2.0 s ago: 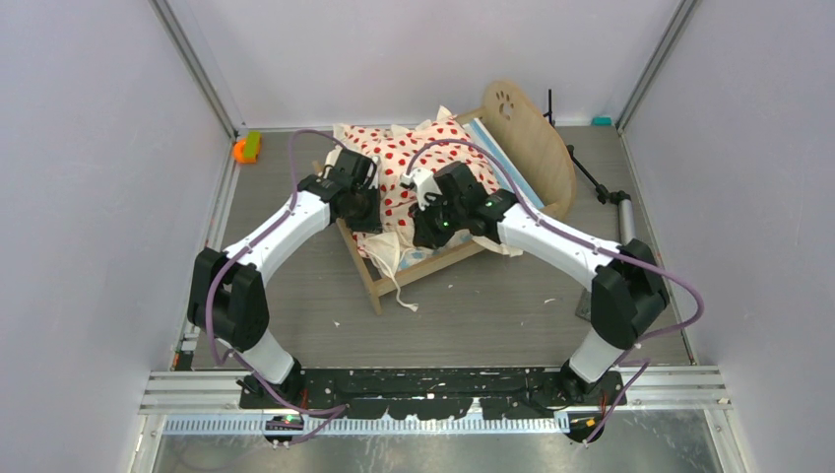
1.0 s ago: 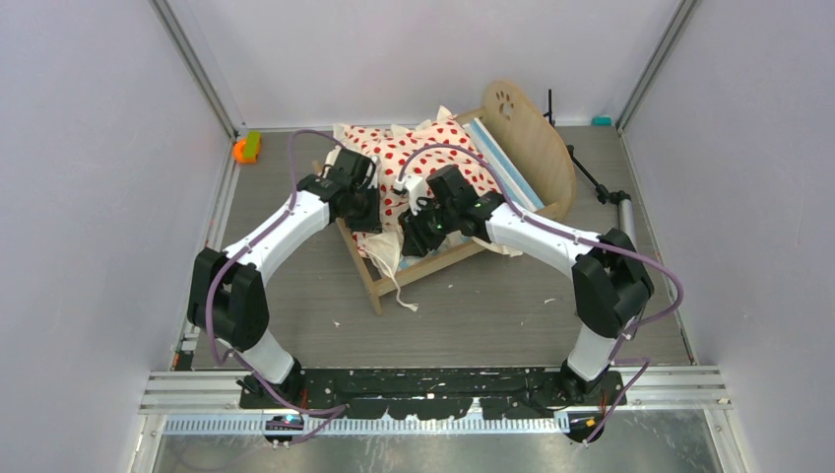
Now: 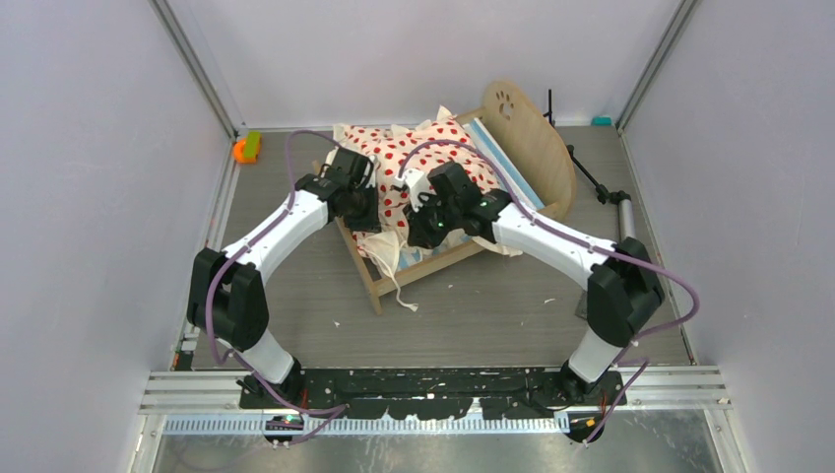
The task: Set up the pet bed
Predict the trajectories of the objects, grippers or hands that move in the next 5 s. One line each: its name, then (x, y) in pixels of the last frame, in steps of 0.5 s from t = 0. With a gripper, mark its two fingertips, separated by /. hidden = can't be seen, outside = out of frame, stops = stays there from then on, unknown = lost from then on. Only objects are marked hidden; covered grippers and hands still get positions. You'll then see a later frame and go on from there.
robot's right gripper: (410, 243)/(411, 242) (411, 234)/(412, 232) (408, 232)/(409, 231) (409, 237)/(410, 236) (404, 226)/(405, 226) (406, 233)/(407, 232) (407, 238)/(408, 237) (409, 244)/(410, 243) (414, 248)/(415, 247) (421, 255)/(423, 254) (425, 257)/(425, 257)

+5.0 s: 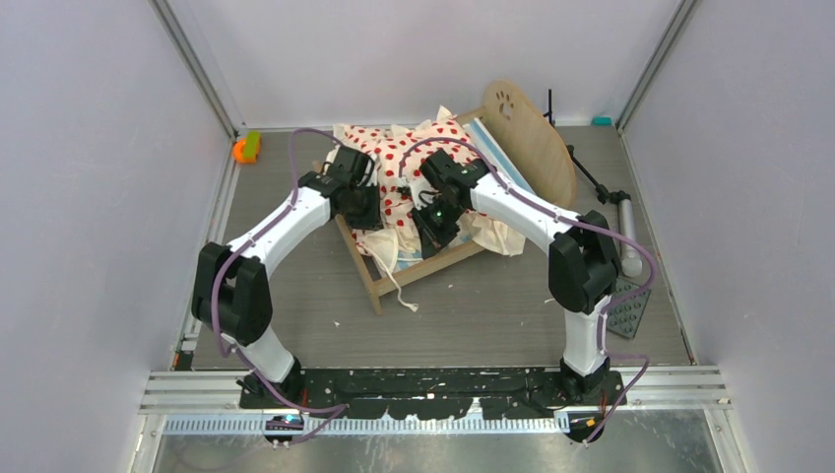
robot's left gripper: (379, 228)/(382, 228) (380, 226)/(383, 226) (378, 218)/(381, 218) (378, 218)/(381, 218) (377, 217)/(379, 217) (376, 217)/(378, 217) (374, 216)/(377, 215) (373, 216)/(376, 216) (371, 213)/(373, 213) (360, 195)/(372, 195) (435, 242)/(444, 247)
robot's right gripper: (426, 258)/(426, 258) (430, 260)/(430, 260) (437, 263)/(437, 263) (450, 258)/(450, 258) (449, 260)/(450, 259) (449, 258)/(451, 256) (449, 261)/(449, 261) (449, 255)/(456, 250) (452, 244)/(464, 237) (457, 228)/(479, 224) (496, 243)/(510, 246)

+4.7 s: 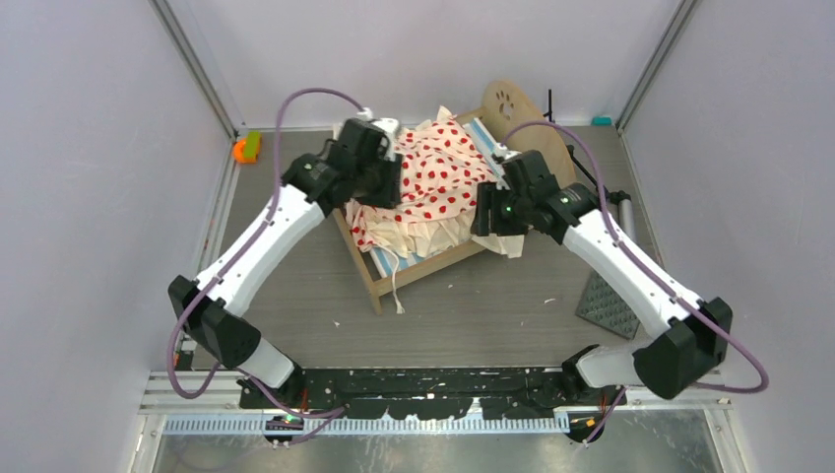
wooden pet bed with striped mattress: (450, 196) (450, 196) (450, 196) (450, 196) (450, 197) (450, 200) (446, 193) (434, 168) (427, 166) (427, 183) (426, 200)
red-dotted cream ruffled cushion: (417, 184) (414, 184) (414, 184) (414, 184) (414, 185) (416, 187) (414, 182) (409, 164) (405, 163) (401, 178) (398, 193)
robot's left gripper: (387, 198)/(400, 201) (433, 251)/(443, 258) (432, 252)/(444, 264) (434, 263)/(445, 275) (435, 268)/(441, 274) (443, 275)/(445, 278) (444, 265)/(447, 268) (441, 214)/(444, 216) (424, 187)/(428, 187) (431, 198)/(434, 199) (441, 273)/(445, 276)
robot's right gripper: (473, 231)/(495, 230) (497, 248)/(511, 251) (506, 246)/(522, 250) (507, 248)/(523, 252) (506, 251)/(522, 255) (507, 253)/(523, 257) (522, 248)/(538, 251) (524, 252)/(541, 254) (507, 249)/(521, 253) (507, 247)/(521, 251) (536, 240)/(553, 244)

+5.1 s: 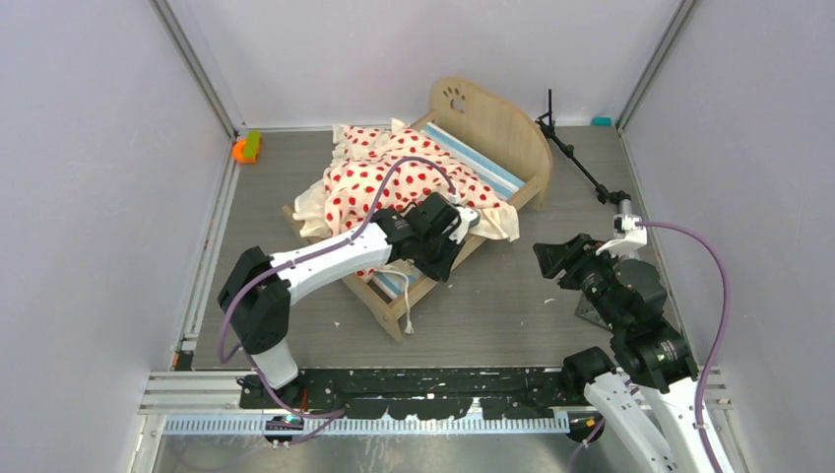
wooden pet bed with striped mattress: (425, 205) (427, 209) (427, 209) (427, 209) (427, 209) (427, 209) (427, 210) (428, 211) (428, 212) (428, 212) (419, 189)
robot's left gripper: (443, 274)/(447, 277) (439, 270)/(449, 277) (429, 246)/(449, 259) (410, 273)/(430, 285) (411, 278)/(430, 290) (418, 286)/(436, 298) (426, 295)/(435, 301) (434, 299)/(449, 308) (436, 304)/(449, 313) (435, 301)/(439, 304) (424, 259)/(428, 261)
robot's right gripper: (536, 244)/(554, 248) (534, 246)/(554, 249) (529, 246)/(551, 249) (525, 246)/(546, 248) (521, 247)/(542, 249) (520, 247)/(540, 249) (520, 247)/(541, 249) (520, 250)/(541, 252) (520, 250)/(541, 252) (523, 251)/(544, 253) (515, 253)/(529, 257)

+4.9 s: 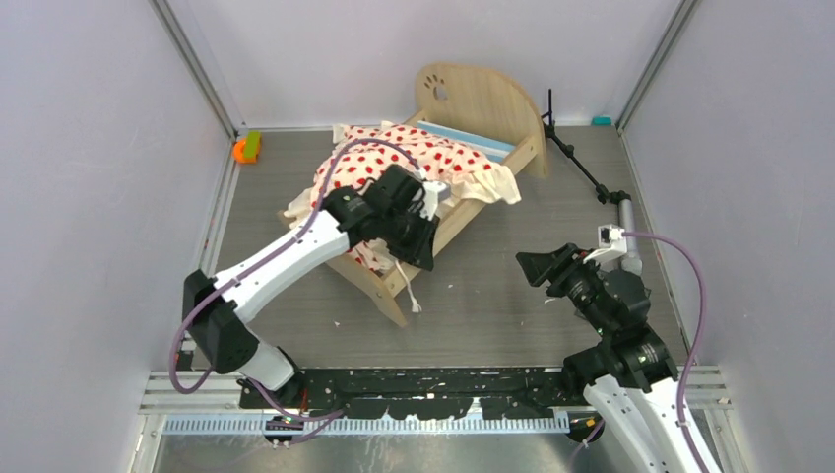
wooden pet bed with striped mattress: (420, 189) (414, 186) (408, 180) (399, 173) (390, 168) stops
red-dotted cream ruffled cushion: (394, 187) (387, 183) (384, 180) (379, 177) (373, 174) stops
robot's left gripper: (427, 264)/(431, 266) (421, 254)/(425, 255) (422, 248)/(426, 249) (417, 237)/(421, 237) (413, 229)/(417, 228) stops
robot's right gripper: (518, 254)/(534, 258) (490, 242)/(497, 251) (438, 249)/(444, 253) (420, 235)/(422, 238) (407, 235)/(409, 239) (404, 234)/(405, 237) (401, 231)/(401, 231) (424, 245)/(424, 245) (420, 238)/(420, 243) (409, 234)/(409, 238) (406, 233)/(406, 237)

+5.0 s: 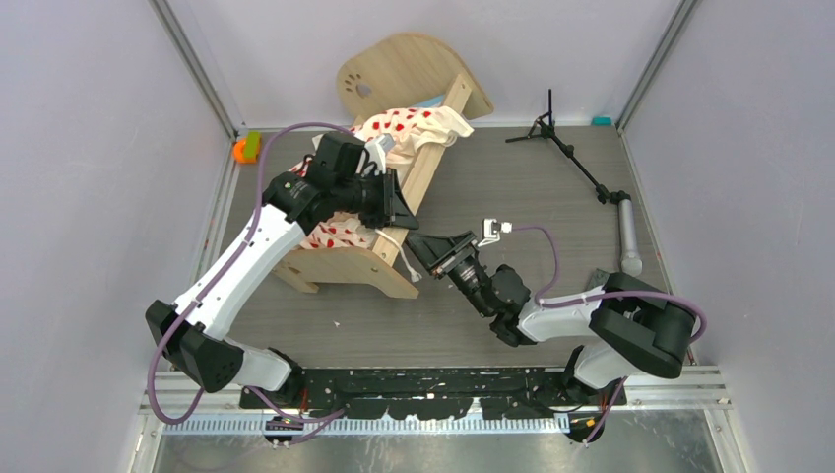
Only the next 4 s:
wooden pet bed with striped mattress: (386, 165) (386, 165) (386, 165) (387, 167) (390, 179) (393, 193) (394, 203) stops
red-dotted cream ruffled cushion: (370, 170) (371, 170) (371, 171) (372, 174) (371, 187) (374, 198) (379, 206) stops
robot's left gripper: (413, 224)/(417, 223) (413, 223)/(417, 223) (413, 223)/(417, 223) (413, 223)/(417, 223) (417, 228)/(421, 228) (423, 272)/(428, 274) (431, 283)/(436, 285) (435, 258)/(454, 268) (397, 234)/(428, 247)
robot's right gripper: (406, 234)/(407, 237) (405, 231)/(405, 232) (416, 240)/(416, 240) (441, 251)/(441, 251) (459, 245)/(461, 247) (541, 236)/(546, 239) (541, 250)/(548, 253) stops

